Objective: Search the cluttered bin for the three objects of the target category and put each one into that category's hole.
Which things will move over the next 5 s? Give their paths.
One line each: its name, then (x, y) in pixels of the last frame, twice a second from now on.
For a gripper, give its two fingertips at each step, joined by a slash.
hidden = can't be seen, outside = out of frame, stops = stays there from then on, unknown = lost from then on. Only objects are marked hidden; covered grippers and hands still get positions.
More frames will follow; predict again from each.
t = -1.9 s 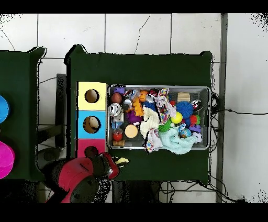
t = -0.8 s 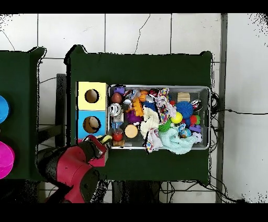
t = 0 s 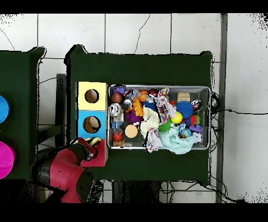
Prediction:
pale yellow plush toy: (95, 142) (92, 146) (92, 149) (94, 151) (98, 153) (100, 153) (101, 153) stops
gripper: (99, 140)/(99, 140) (96, 144)/(97, 144) (95, 148)/(95, 148) (98, 149)/(98, 150) (102, 150)/(103, 151) (105, 150)/(105, 151) (105, 151)/(106, 151) (104, 150)/(109, 155) (104, 150)/(110, 156) stops

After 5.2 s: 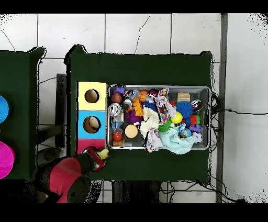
pale yellow plush toy: (103, 154) (103, 154) (103, 153) (103, 153) (100, 152) (96, 152) (95, 153) (94, 153) (94, 153) hidden hidden
gripper: (107, 149)/(112, 155) (107, 147)/(112, 154) (107, 146)/(112, 153) (107, 144)/(112, 151) (104, 143)/(109, 150) (96, 140)/(101, 146) (95, 137)/(100, 144) (94, 136)/(99, 143) (99, 132)/(105, 139) (105, 129)/(111, 136) (101, 136)/(106, 144)

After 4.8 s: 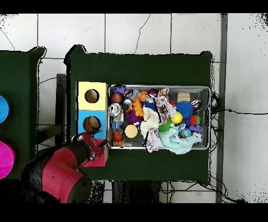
gripper: (103, 132)/(109, 139) (99, 138)/(105, 146) (97, 138)/(102, 146) (99, 142)/(99, 142) (98, 143)/(98, 143) (98, 149)/(98, 149) (96, 148)/(96, 148) (97, 143)/(97, 143) (98, 144)/(98, 144) (100, 144)/(100, 144) (108, 144)/(108, 144)

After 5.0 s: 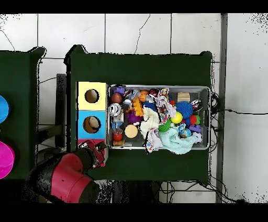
gripper: (108, 144)/(108, 144) (102, 151)/(102, 151) (105, 150)/(105, 150) (116, 147)/(116, 147) (110, 150)/(110, 150) (109, 153)/(109, 153) (105, 156)/(105, 156) (102, 157)/(102, 157) stops

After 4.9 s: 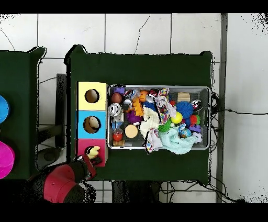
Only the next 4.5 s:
gripper: (102, 159)/(102, 159) (103, 157)/(103, 157) (105, 154)/(105, 154) (105, 153)/(105, 153) (104, 152)/(104, 152) (103, 151)/(103, 151) (99, 149)/(99, 149) (92, 148)/(92, 148) (90, 148)/(90, 148) (104, 144)/(104, 144)

